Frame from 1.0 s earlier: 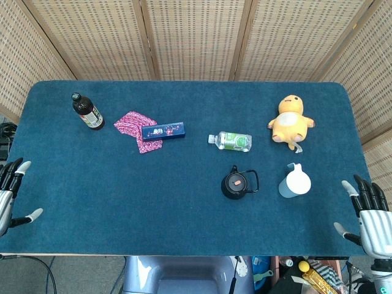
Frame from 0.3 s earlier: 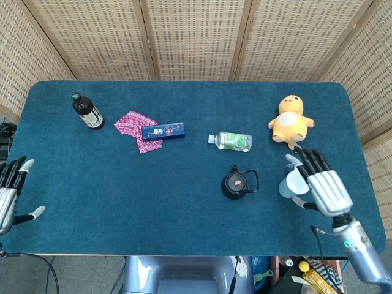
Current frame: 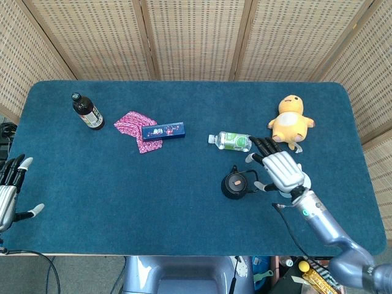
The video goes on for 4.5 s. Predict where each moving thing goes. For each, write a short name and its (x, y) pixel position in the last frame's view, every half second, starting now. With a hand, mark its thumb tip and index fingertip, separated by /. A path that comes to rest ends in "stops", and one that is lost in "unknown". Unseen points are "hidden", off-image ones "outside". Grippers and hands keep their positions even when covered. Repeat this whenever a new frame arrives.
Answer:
black teapot lid: (237, 183) (237, 183) (237, 183) (237, 183) (237, 183) (237, 183) (232, 183) (221, 185) (214, 185) (211, 186)
right robot hand: (255, 183)/(247, 161) (241, 184)/(235, 172) (241, 187)/(237, 179) (239, 186)/(236, 179) (237, 186)/(234, 179) (237, 186)/(234, 180) (232, 186)/(230, 182) (224, 188)/(218, 178) (221, 193)/(209, 169) (264, 195)/(249, 155)

